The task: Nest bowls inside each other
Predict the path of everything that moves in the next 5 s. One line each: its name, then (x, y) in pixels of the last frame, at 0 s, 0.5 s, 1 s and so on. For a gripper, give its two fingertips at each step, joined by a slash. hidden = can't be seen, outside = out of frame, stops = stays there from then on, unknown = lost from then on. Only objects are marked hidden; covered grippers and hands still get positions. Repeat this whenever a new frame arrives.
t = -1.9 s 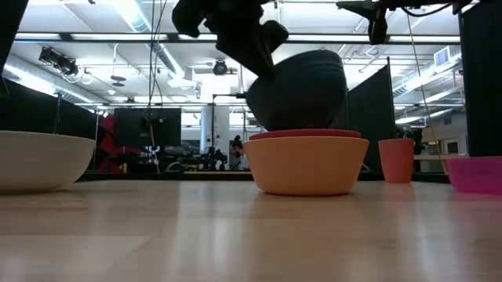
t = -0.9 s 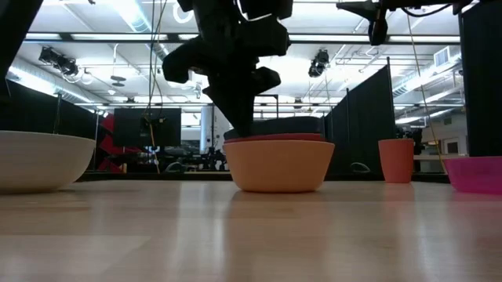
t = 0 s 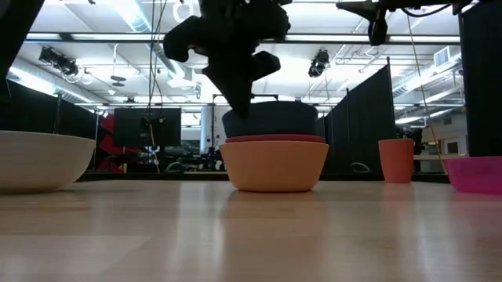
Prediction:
dark blue bowl: (270, 128) (269, 139) stops
off-white bowl: (28, 161) (28, 161) (28, 161) (28, 161) (28, 161) (28, 161) (28, 161) (28, 161) (28, 161) (28, 161) (50, 150)
robot's left gripper: (245, 116)/(245, 116) (243, 126)/(243, 126) (249, 128)/(247, 128) (260, 113)/(252, 114) (241, 104)/(233, 102) (212, 82)/(209, 78) (152, 75)/(153, 68) (95, 99)/(96, 86) (70, 129)/(74, 114) (50, 154)/(55, 145) (50, 161)/(51, 158)

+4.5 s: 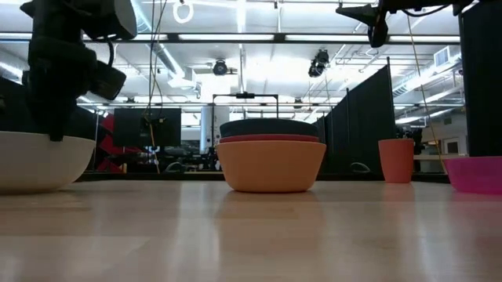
off-white bowl: (28, 161) (50, 150) (114, 121) (203, 63) (254, 66) (268, 85) (270, 102) (267, 115) (269, 119) (270, 124) (269, 123)
robot's left gripper: (50, 154)/(55, 145) (50, 161)/(51, 158) (134, 101)/(134, 101) (213, 32)/(213, 32) (241, 56)/(241, 56) (247, 74)/(247, 74) (246, 97)/(246, 97) (243, 116)/(243, 116) (249, 125)/(249, 125) (249, 128)/(247, 128) (255, 125)/(248, 123)

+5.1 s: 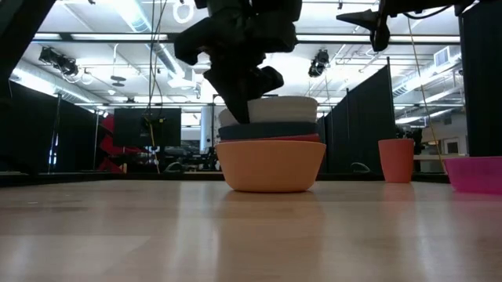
robot's left gripper: (256, 124)/(248, 121) (269, 104)/(260, 101) (270, 66)/(267, 61) (272, 34)/(272, 29) (261, 25)/(262, 20) (257, 29)/(258, 24) (255, 32)/(256, 27) stops
robot's right gripper: (336, 0)/(336, 18) outside/(336, 18) outside/(340, 14) outside/(371, 16) (395, 52)/(397, 67) (442, 97)/(444, 108) (454, 118)/(454, 126) (464, 133)/(462, 140) (463, 146)/(463, 151) (467, 154)/(467, 158) (465, 167)/(466, 170)

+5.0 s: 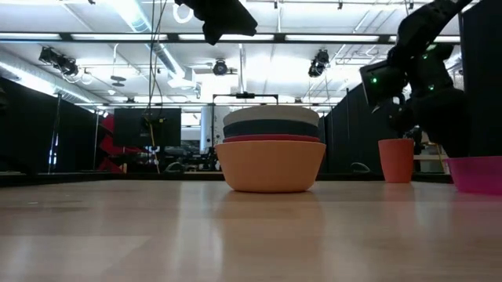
translucent pink bowl: (495, 175) (457, 168) (417, 123) (328, 55) (282, 41) (275, 63) (276, 85) (273, 105) hidden hidden hidden
robot's left gripper: (255, 33)/(256, 28) (255, 33)/(255, 27) (249, 16)/(249, 11) outside outside outside (193, 4)/(193, 3) stops
robot's right gripper: (465, 167)/(466, 170) (467, 172)/(467, 172) (422, 135)/(422, 135) (317, 54)/(317, 54) (291, 66)/(291, 66) (291, 89)/(291, 89) (293, 105)/(293, 105) (292, 129)/(292, 129) (291, 138)/(291, 138) (291, 139)/(291, 139) (281, 129)/(283, 131)

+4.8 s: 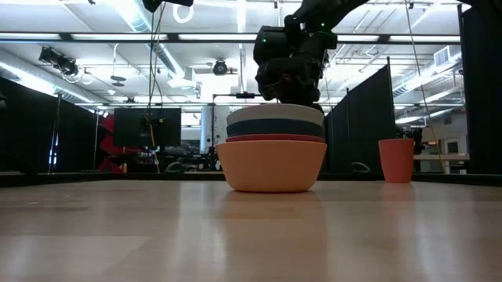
robot's right gripper: (285, 133)/(286, 134) (278, 121)/(282, 126) (277, 108)/(282, 116) (279, 87)/(284, 94) (305, 75)/(311, 81) (352, 98)/(358, 100) (372, 112)/(381, 112) (378, 127)/(390, 126) (383, 138)/(394, 136) (388, 145)/(395, 143) (395, 153)/(400, 152)

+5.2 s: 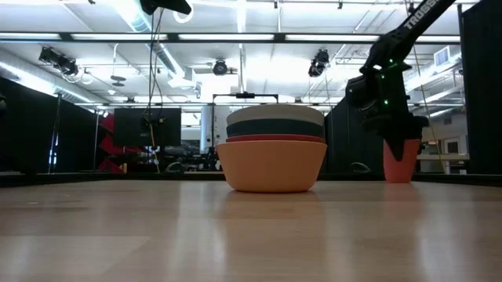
orange-red cup: (400, 160) (385, 133) (371, 106) (372, 77) (390, 53) (393, 62) (384, 93) (383, 116) (407, 115) (413, 127) (414, 139)
robot's right gripper: (400, 159)/(405, 158) (401, 159)/(401, 159) (366, 114)/(366, 114) (365, 67)/(365, 67) (382, 24)/(382, 24) (413, 57)/(413, 57) (401, 92)/(401, 92) (400, 112)/(400, 112) (416, 110)/(416, 110) (435, 122)/(435, 122) (428, 135)/(428, 135)

